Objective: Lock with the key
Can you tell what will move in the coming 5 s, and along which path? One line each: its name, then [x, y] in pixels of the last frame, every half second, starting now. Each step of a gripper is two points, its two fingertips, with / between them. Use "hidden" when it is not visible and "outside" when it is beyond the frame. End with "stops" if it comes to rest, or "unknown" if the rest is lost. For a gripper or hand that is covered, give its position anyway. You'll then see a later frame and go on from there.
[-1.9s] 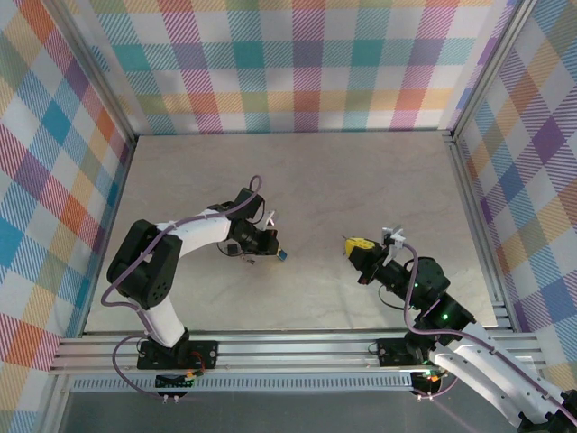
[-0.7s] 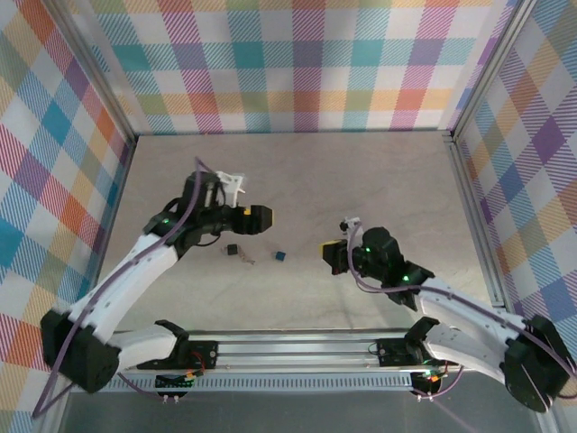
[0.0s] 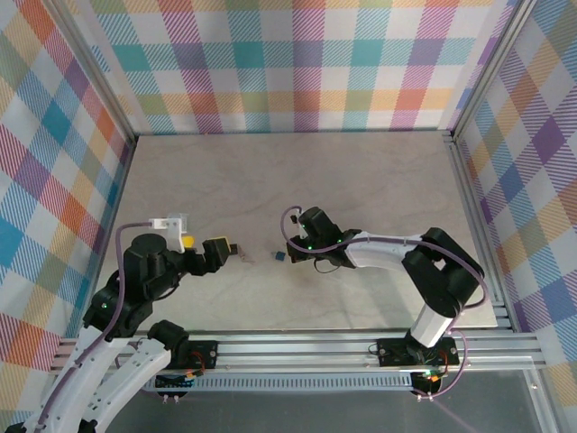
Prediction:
robot's right gripper: [289, 248]/[289, 248] [288, 250]/[288, 250] [286, 252]/[292, 251] [280, 244]/[307, 237] [321, 244]/[353, 240] [339, 258]/[368, 257] [338, 256]/[361, 256] [340, 249]/[359, 250] [344, 249]/[360, 249] [347, 248]/[357, 249] [347, 248]/[353, 249]

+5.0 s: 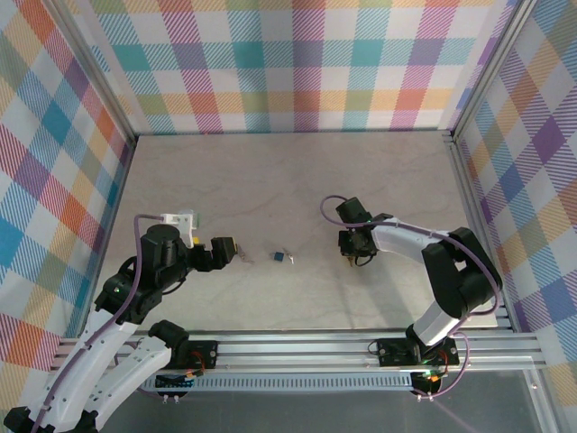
brass padlock with key: [350, 257] [344, 253] [343, 253] [340, 253] hidden hidden hidden [329, 248] stops
robot's left gripper: [199, 240]/[231, 240] [199, 240]/[231, 240] [199, 240]/[231, 240] [200, 240]/[231, 240] [223, 244]/[248, 235] [238, 236]/[260, 224] [255, 236]/[277, 224] [266, 233]/[289, 223] [271, 233]/[294, 222] [274, 234]/[297, 223] [285, 230]/[307, 220]
robot's right gripper: [347, 248]/[353, 249] [341, 248]/[347, 249] [339, 250]/[346, 250] [334, 252]/[341, 252] [329, 250]/[336, 250] [328, 251]/[334, 251] [323, 249]/[329, 248] stops

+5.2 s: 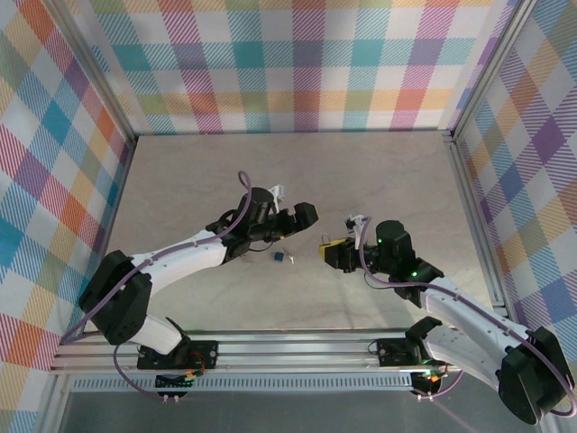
robot's left gripper: [295, 226]/[317, 216] [309, 229]/[329, 219] [308, 236]/[327, 228] [310, 236]/[325, 228] [309, 239]/[322, 233] [314, 239]/[322, 235] [316, 243]/[323, 239] [320, 242]/[324, 239] [320, 245]/[324, 242] stops

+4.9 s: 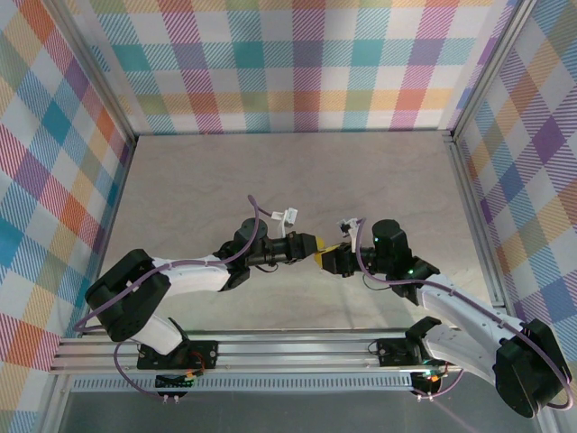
brass padlock with key: [320, 253] [320, 253] [320, 253] [316, 254] [311, 250] [309, 244] stops
robot's left gripper: [322, 246]/[324, 245] [323, 246]/[323, 246] [323, 246]/[323, 246] [318, 245]/[318, 245] [312, 238]/[312, 238] stops
robot's right gripper: [316, 258]/[319, 255] [316, 258]/[319, 255] [316, 258]/[319, 255] [314, 259]/[321, 254] [317, 253]/[326, 246] [310, 260]/[323, 250] [306, 252]/[320, 242] [308, 249]/[319, 241] [309, 244]/[316, 240] stops

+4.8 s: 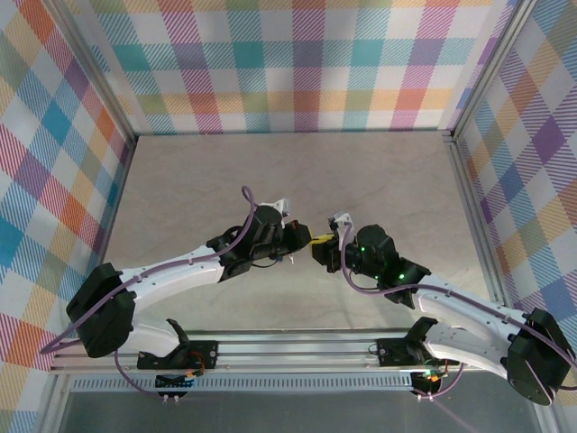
brass padlock with key: [313, 243] [312, 244] [311, 245] [311, 247] [310, 253] [309, 258] [308, 260] [307, 262] [306, 264] stops
robot's left gripper: [311, 235]/[311, 234] [310, 234]/[310, 234] [309, 236]/[309, 236] [307, 234]/[310, 233] [289, 224]/[304, 223] [299, 241]/[309, 239] [293, 257]/[302, 256] [296, 252]/[303, 252] [298, 252]/[305, 252] [300, 257]/[305, 257] [301, 259]/[301, 259]
robot's right gripper: [310, 244]/[313, 242] [309, 246]/[313, 244] [309, 248]/[311, 247] [309, 247]/[310, 246] [310, 256]/[311, 255] [309, 261]/[309, 260] [308, 263]/[309, 262] [307, 266]/[307, 265] stops

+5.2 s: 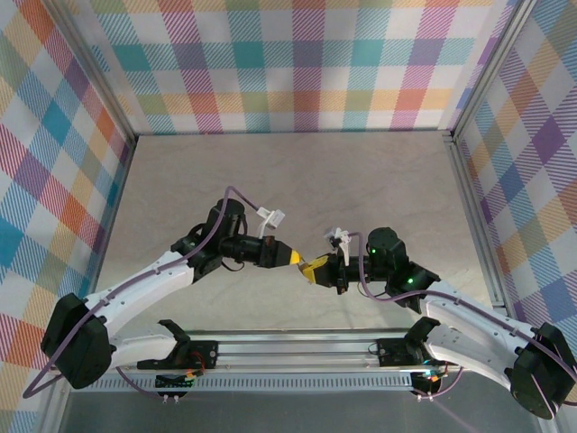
brass padlock with key: [305, 268] [303, 272] [301, 278] [302, 281] [302, 284] [303, 283] [303, 281] [304, 279] [306, 279] [307, 279] [310, 255]
robot's left gripper: [300, 260]/[300, 260] [298, 263]/[298, 263] [296, 270]/[296, 270] [295, 278]/[295, 278] [297, 281]/[297, 281] [298, 281]/[298, 281] [298, 280]/[298, 280] [299, 275]/[299, 275] [300, 294]/[300, 294] [301, 277]/[301, 277] [304, 244]/[304, 244]
robot's right gripper: [306, 271]/[306, 270] [303, 274]/[304, 273] [302, 279]/[302, 278] [303, 283]/[302, 282] [303, 285]/[303, 284] [303, 283]/[303, 282] [304, 282]/[303, 281] [304, 277]/[304, 276] [309, 251]/[311, 243] [321, 247]/[335, 227] [328, 252]/[345, 237]

